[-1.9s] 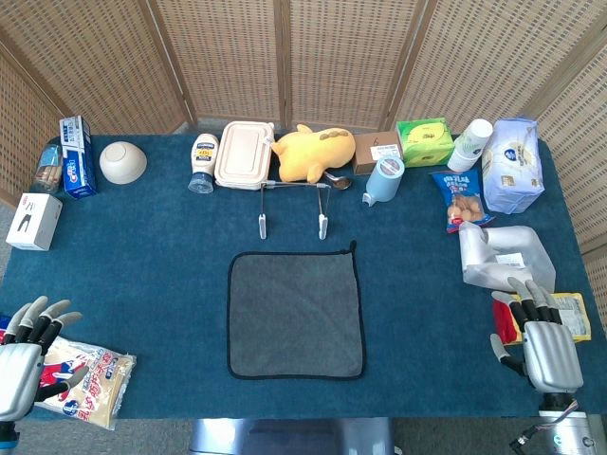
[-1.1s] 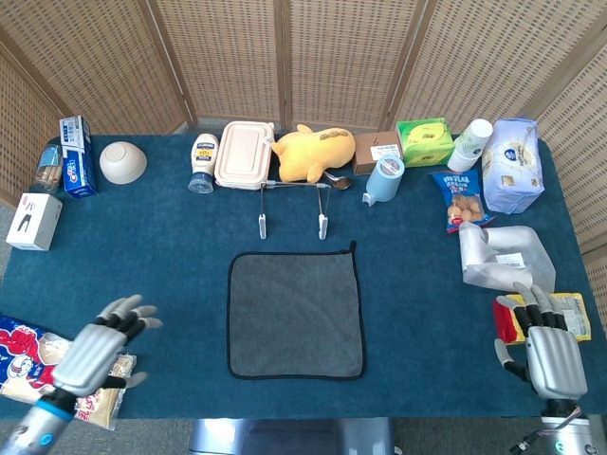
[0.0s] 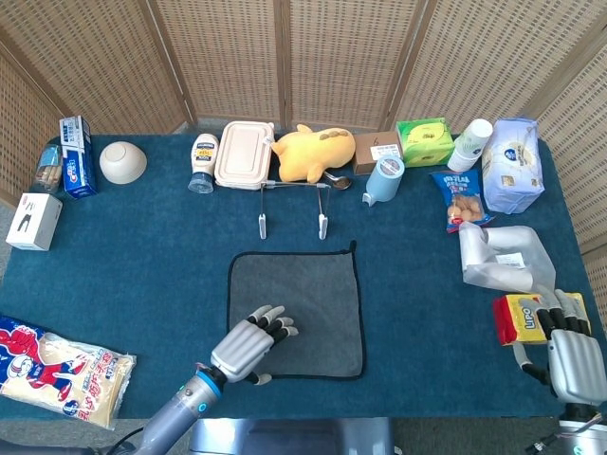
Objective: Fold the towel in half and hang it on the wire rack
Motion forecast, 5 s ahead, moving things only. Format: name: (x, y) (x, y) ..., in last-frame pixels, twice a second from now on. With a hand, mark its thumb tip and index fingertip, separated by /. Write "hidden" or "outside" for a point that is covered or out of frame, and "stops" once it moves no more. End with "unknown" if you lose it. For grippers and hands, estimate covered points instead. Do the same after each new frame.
grey and blue towel: (295, 315) (295, 315) (295, 315) (295, 315) (295, 314) (295, 311) (294, 307) (293, 301) (293, 295) (292, 290) (293, 287)
left robot hand: (270, 377)/(297, 333) (287, 381)/(314, 338) (293, 382)/(321, 340) (296, 378)/(320, 337) (300, 372)/(316, 342) (304, 363)/(311, 347) (298, 352)/(301, 342) (303, 331)/(304, 322) (303, 309)/(304, 299) (300, 291)/(303, 280) (300, 278)/(304, 266)
right robot hand: (517, 343)/(520, 300) (525, 343)/(530, 300) (530, 342)/(534, 300) (532, 342)/(538, 300) (534, 343)/(540, 300) (535, 344)/(541, 300) (535, 344)/(541, 300) (535, 344)/(541, 300) (538, 345)/(545, 302) (543, 346)/(551, 303) (546, 346)/(555, 305)

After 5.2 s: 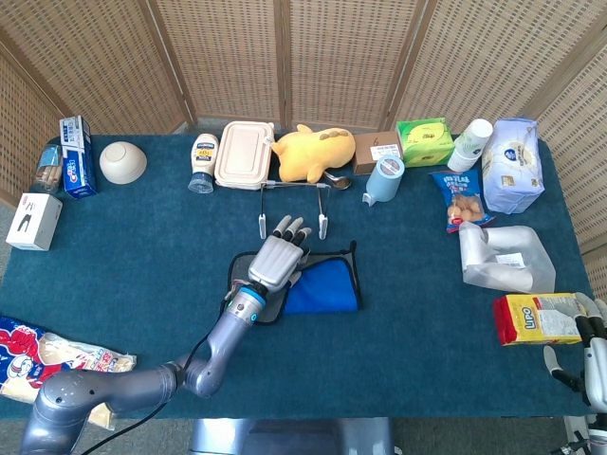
left robot hand: (301, 273)/(304, 262) (302, 271)/(306, 260) (301, 270)/(308, 256) (301, 280)/(325, 234) (290, 299)/(311, 257) (259, 319)/(279, 287) (256, 319)/(273, 291) (249, 328)/(266, 298) (250, 321)/(267, 294) (261, 314)/(270, 297) (265, 306)/(268, 297)
right robot hand: (547, 347)/(556, 305) (550, 348)/(559, 306) (550, 348)/(559, 306) (546, 347)/(554, 305) (537, 344)/(544, 301) (528, 341)/(534, 299) (529, 342)/(536, 300) (530, 342)/(535, 300) (537, 344)/(543, 301) (539, 344)/(546, 301) (543, 344)/(551, 302)

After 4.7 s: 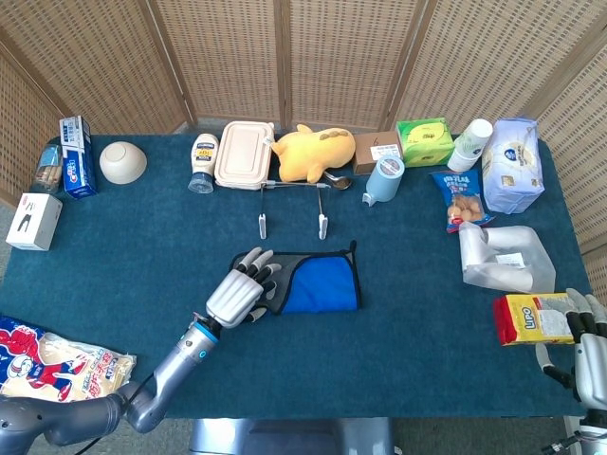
left robot hand: (265, 310)/(269, 298) (265, 303)/(267, 296) (240, 290)/(239, 282) (236, 281)/(237, 272) (225, 272)/(228, 253) (231, 275)/(236, 249) (240, 295)/(244, 274) (236, 304)/(242, 282) (232, 300)/(240, 274) (223, 293)/(238, 264) (219, 289)/(242, 259)

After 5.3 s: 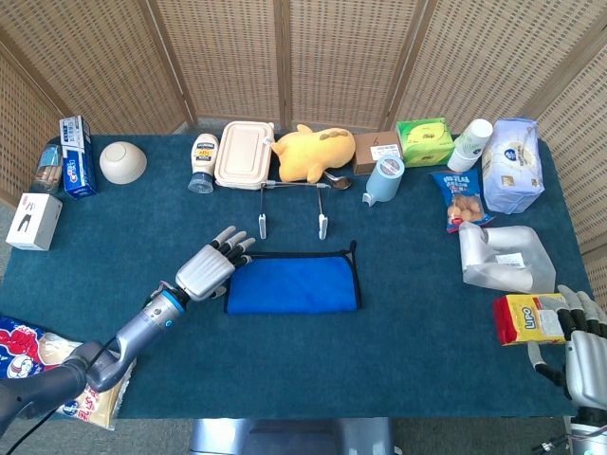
grey and blue towel: (293, 282) (293, 282) (295, 282) (296, 282) (299, 281) (303, 279) (295, 259) (294, 224) (299, 200) (300, 186) (299, 181)
left robot hand: (226, 289)/(250, 261) (231, 289)/(258, 262) (237, 288)/(262, 262) (244, 288)/(263, 268) (252, 285)/(261, 275) (252, 279)/(253, 271) (261, 250)/(260, 241) (272, 214)/(269, 204) (281, 185)/(276, 176) (290, 161)/(285, 153) (288, 151)/(283, 143)
right robot hand: (531, 341)/(539, 299) (533, 341)/(541, 298) (533, 340)/(541, 297) (533, 340)/(542, 297) (536, 339)/(546, 297) (535, 338)/(546, 295) (536, 339)/(547, 296) (539, 341)/(550, 298) (544, 344)/(556, 301) (551, 346)/(565, 303) (557, 348)/(572, 305)

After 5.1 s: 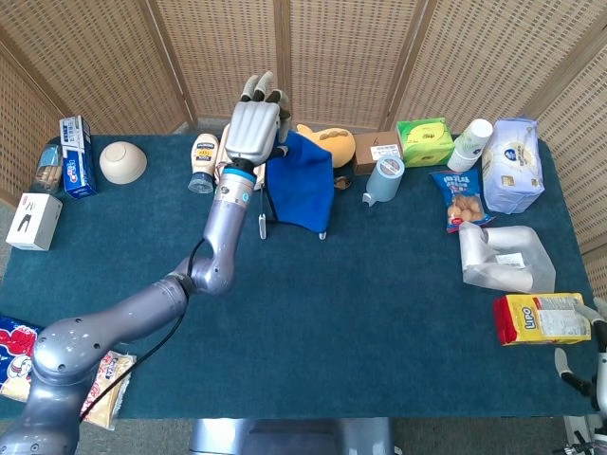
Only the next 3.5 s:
grey and blue towel: (299, 181) (296, 187) (297, 193) stops
left robot hand: (286, 150)/(282, 141) (278, 149)/(283, 95) (278, 142)/(286, 70) (279, 147)/(285, 73) (229, 192)/(229, 118) (168, 246)/(162, 173) (107, 311)/(96, 242) (54, 357)/(38, 298)
right robot hand: (559, 349)/(574, 305) (558, 349)/(574, 303) (558, 349)/(573, 302) (558, 346)/(573, 301) (538, 339)/(551, 292) (516, 333)/(525, 283) (497, 327)/(502, 274) (496, 325)/(499, 273)

